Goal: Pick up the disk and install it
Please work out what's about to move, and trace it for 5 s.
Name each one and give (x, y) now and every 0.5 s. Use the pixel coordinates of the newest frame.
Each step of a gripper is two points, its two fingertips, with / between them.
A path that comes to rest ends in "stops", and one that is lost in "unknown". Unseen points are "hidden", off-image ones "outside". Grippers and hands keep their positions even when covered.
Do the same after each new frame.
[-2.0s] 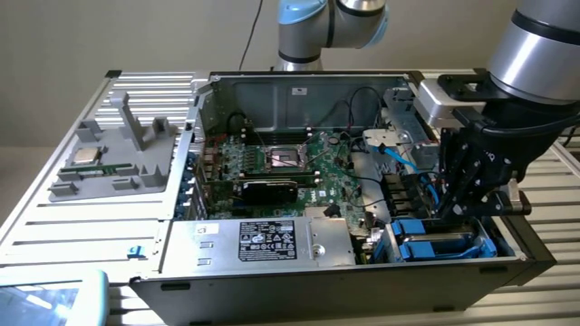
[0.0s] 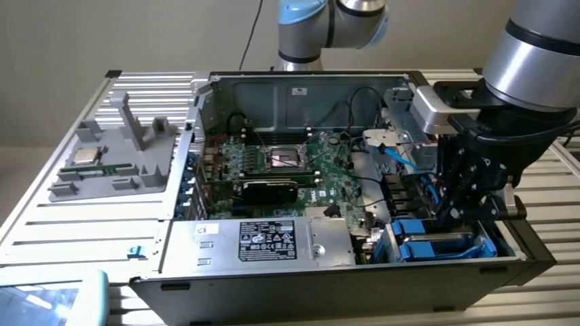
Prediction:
gripper: (444, 215)/(446, 219) (443, 216)/(445, 220) (443, 216)/(445, 221) (443, 217)/(446, 221) (443, 217)/(446, 221) (443, 217)/(445, 222) (443, 217)/(445, 222) (440, 213)/(448, 227) (442, 211)/(450, 225) (449, 204)/(457, 218) (457, 195)/(466, 209)

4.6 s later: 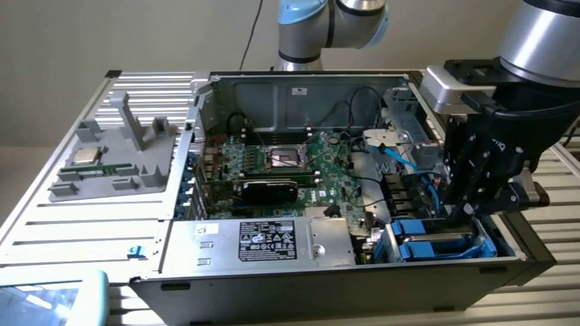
gripper: (450, 202)/(459, 217) (459, 193)/(468, 207) (467, 185)/(477, 200) (474, 180)/(485, 194) (477, 169)/(489, 183) (475, 165)/(487, 177) (472, 161)/(484, 173) (470, 159)/(482, 171) (470, 159)/(482, 171) (470, 159)/(482, 171) (467, 156)/(478, 167)

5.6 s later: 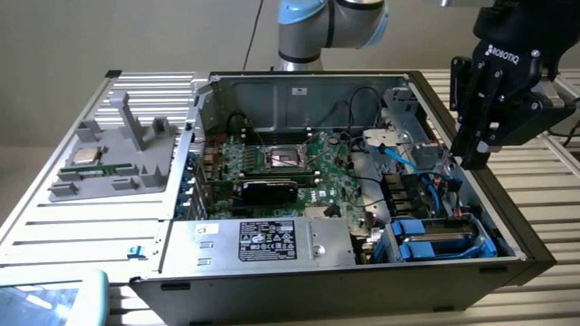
gripper: (460, 155)/(471, 166) (456, 155)/(466, 166) (451, 155)/(461, 166) (452, 161)/(462, 173) (452, 164)/(462, 176) (453, 167)/(462, 179) (449, 172)/(458, 184) (445, 174)/(454, 187) (443, 176)/(451, 189) stops

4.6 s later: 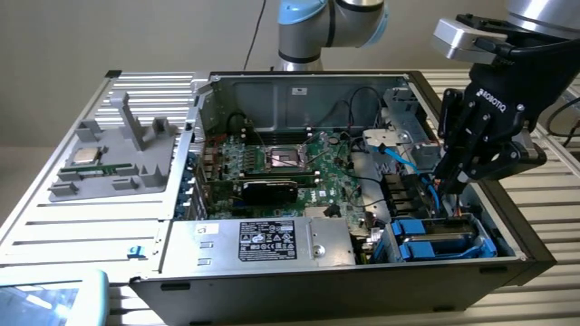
gripper: (441, 178)/(450, 190) (441, 178)/(449, 191) (442, 182)/(446, 188) (442, 183)/(444, 186) (442, 182)/(445, 186) (446, 179)/(448, 182) (446, 179)/(448, 182) (446, 179)/(448, 182) (446, 179)/(448, 182) (435, 179)/(438, 183) (430, 181)/(432, 185)

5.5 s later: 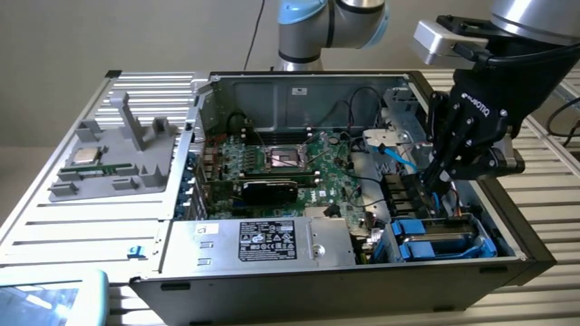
power cable with black connector: (444, 193) (445, 197) (445, 200) (445, 202) (445, 203) (444, 204) (444, 205) (444, 205) (444, 206) (444, 208) hidden
gripper: (431, 184)/(433, 188) (432, 192)/(434, 195) (435, 197)/(437, 201) (436, 200)/(439, 204) (434, 201)/(437, 205) (435, 203)/(437, 207) (435, 203)/(437, 207) (434, 203)/(437, 207) (434, 204)/(436, 208) (434, 207)/(436, 211) (434, 210)/(436, 213)

